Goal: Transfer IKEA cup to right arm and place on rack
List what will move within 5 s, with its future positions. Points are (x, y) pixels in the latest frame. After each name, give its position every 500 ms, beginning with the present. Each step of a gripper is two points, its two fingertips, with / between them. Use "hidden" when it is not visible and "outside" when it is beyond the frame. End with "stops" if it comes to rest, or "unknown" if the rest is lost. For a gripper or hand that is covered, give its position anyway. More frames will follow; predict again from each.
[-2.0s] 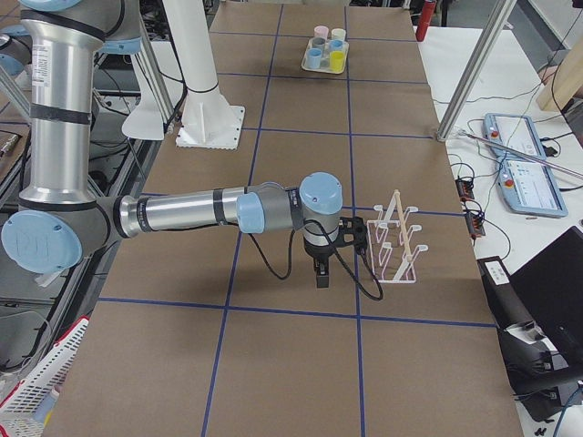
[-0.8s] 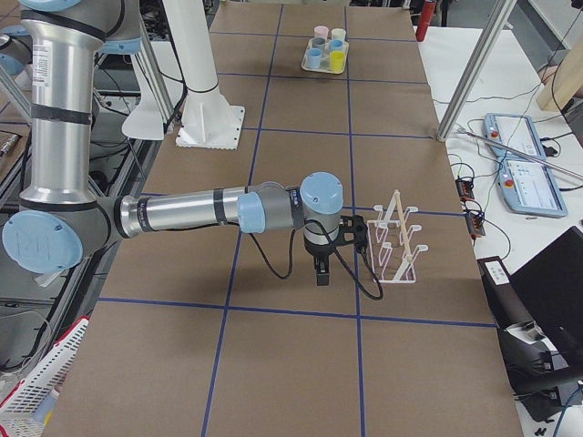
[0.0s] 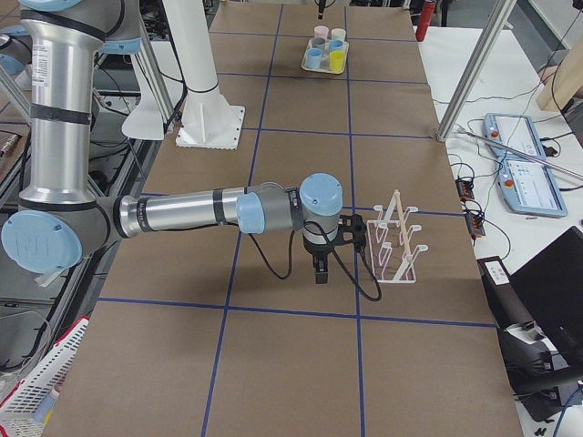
pink cup: (321, 35) (321, 35) (321, 35) (321, 35) (323, 31) (327, 16) (333, 14) (339, 19) (337, 27) (326, 39) (316, 35)
robot's left gripper: (319, 13)/(317, 20) (320, 20)/(318, 27) (319, 24)/(317, 31) (319, 28)/(318, 32) (320, 29)/(320, 29) (326, 11)/(325, 11) outside (334, 8)/(334, 8) (334, 28)/(334, 28) (319, 41)/(319, 41) (309, 35)/(309, 34)
robot's right gripper: (317, 248)/(320, 278) (317, 246)/(320, 277) (316, 246)/(319, 276) (316, 245)/(319, 276) (316, 245)/(319, 275) (319, 239)/(324, 268) (332, 212)/(339, 240) (341, 169)/(345, 196) (344, 130)/(344, 157) (336, 92)/(336, 120) (319, 57)/(319, 85)

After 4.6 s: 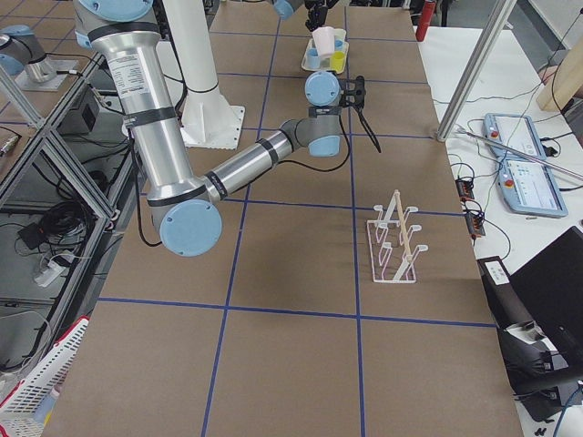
pink cup: (323, 41) (314, 33) (305, 26) (298, 20) (298, 21) (297, 22) (297, 22) (298, 29) (306, 52) (314, 75) (333, 110)
robot's left gripper: (317, 41)/(317, 40) (307, 33)/(307, 32) (297, 26)/(297, 26) (290, 24)/(290, 24) (290, 25)/(290, 24) (289, 27)/(290, 26) (289, 28)/(290, 27) (288, 28)/(291, 26) (288, 30)/(303, 10) (313, 40)/(325, 21) (332, 43)/(340, 34)
robot's right gripper: (333, 85)/(333, 112) (315, 52)/(316, 80) (304, 30)/(305, 56) (299, 23)/(300, 48) (298, 20)/(299, 45) (297, 18)/(297, 43) (296, 18)/(296, 39) (295, 19)/(296, 36) (295, 19)/(296, 37) (302, 57)/(306, 74) (330, 102)/(335, 121)

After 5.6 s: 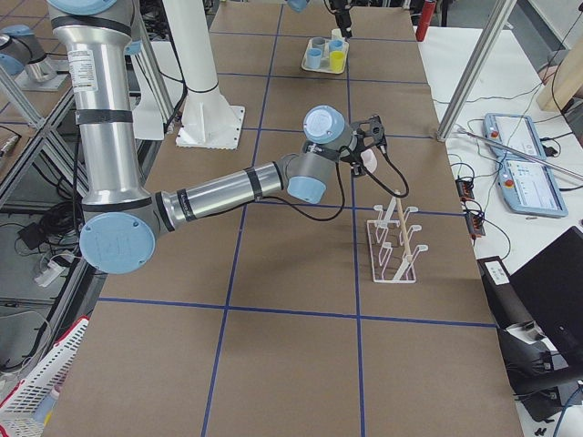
pink cup: (366, 162) (366, 183) (369, 191) (373, 197) (377, 202) (381, 206) (380, 210) (378, 214) stops
robot's left gripper: (343, 38)/(347, 38) (343, 37)/(347, 39) (342, 37)/(346, 39) (342, 38)/(346, 40) (342, 38)/(347, 40) (343, 38)/(347, 40) (343, 37)/(347, 40) (344, 32)/(345, 37) (339, 20)/(337, 29) (343, 15)/(339, 25) (349, 13)/(347, 20)
robot's right gripper: (358, 148)/(363, 167) (362, 171)/(367, 189) (371, 176)/(375, 193) (373, 184)/(377, 201) (378, 186)/(382, 203) (381, 190)/(385, 207) (378, 192)/(382, 208) (376, 187)/(383, 210) (378, 178)/(385, 201) (372, 170)/(379, 193) (370, 167)/(376, 191)

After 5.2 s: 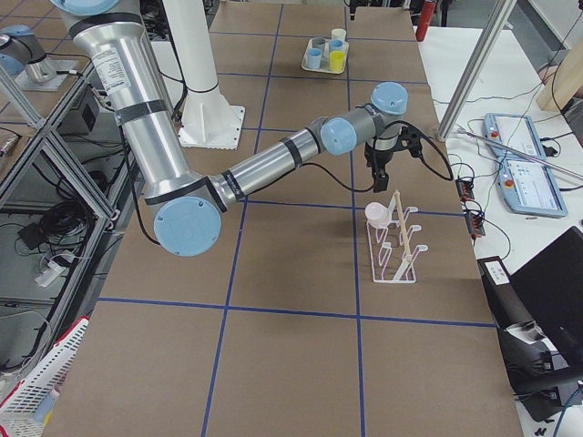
cream cup: (338, 37) (338, 37) (338, 37) (338, 37) (336, 37) (338, 31) (345, 20) (346, 16) (338, 28) (330, 40) (321, 36)
robot's left gripper: (350, 14)/(349, 21) (348, 17)/(347, 24) (341, 24)/(338, 31) (337, 27)/(334, 33) (334, 34)/(334, 36) (334, 33)/(334, 34) (342, 17)/(342, 18) (346, 8)/(346, 8) (343, 20)/(343, 20) (327, 43)/(327, 43) (314, 39)/(314, 38)
robot's right gripper: (370, 167)/(376, 191) (368, 169)/(374, 192) (367, 169)/(373, 192) (367, 169)/(373, 192) (366, 167)/(372, 191) (365, 165)/(370, 188) (365, 159)/(370, 183) (362, 136)/(365, 160) (354, 105)/(353, 131) (341, 77)/(339, 105) (331, 53)/(329, 82)

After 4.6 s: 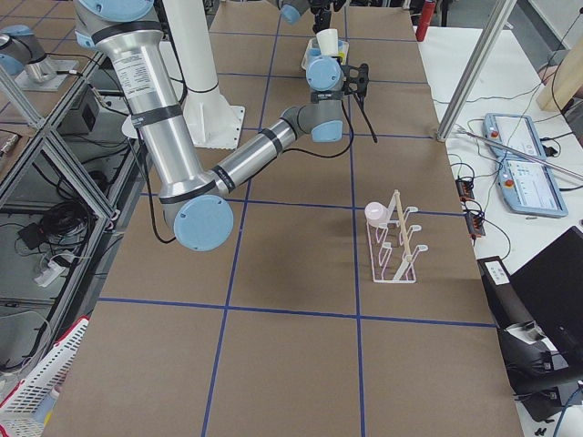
cream cup: (328, 43) (319, 35) (310, 26) (301, 21) (295, 23) (293, 25) (293, 26) (293, 27) (293, 28) (295, 29) (311, 43)
robot's left gripper: (322, 44)/(323, 44) (312, 37)/(312, 37) (298, 31)/(299, 31) (294, 27)/(294, 26) (287, 30)/(288, 29) (286, 32)/(287, 31) (286, 33)/(286, 33) (286, 34)/(286, 34) (286, 34)/(286, 34) (291, 31)/(300, 16) (313, 29)/(324, 10)
robot's right gripper: (339, 72)/(337, 100) (328, 49)/(326, 77) (314, 39)/(315, 65) (305, 31)/(307, 56) (299, 28)/(300, 52) (295, 24)/(296, 48) (294, 22)/(295, 46) (293, 22)/(294, 44) (293, 23)/(294, 41) (294, 25)/(294, 42) (304, 32)/(305, 50)

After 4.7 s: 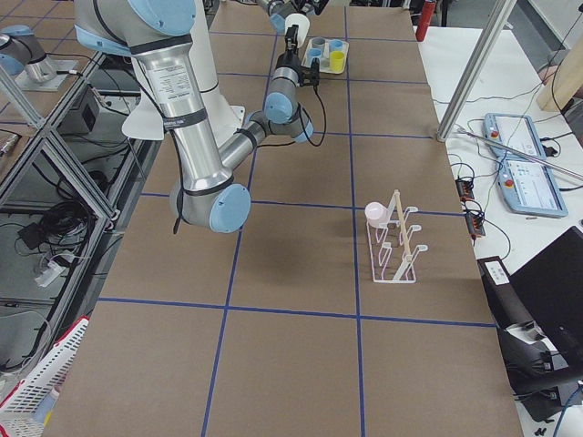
cream cup: (297, 30) (324, 56) (349, 82) (373, 109) (396, 136) (388, 179) (382, 204) (381, 215) (382, 221) (383, 225) (384, 227)
robot's left gripper: (301, 29)/(314, 8) (327, 26)/(335, 12) (344, 15)/(350, 8) (352, 10)/(356, 7) (358, 2)/(360, 4) (355, 1)/(356, 6) (350, 1)/(351, 7) stops
robot's right gripper: (296, 27)/(297, 44) (317, 47)/(320, 65) (349, 77)/(352, 97) (383, 100)/(386, 121) (397, 123)/(403, 142) (386, 164)/(393, 183) (380, 192)/(387, 210) (383, 202)/(391, 220) (382, 207)/(390, 225) (382, 211)/(389, 229) (385, 213)/(392, 231)

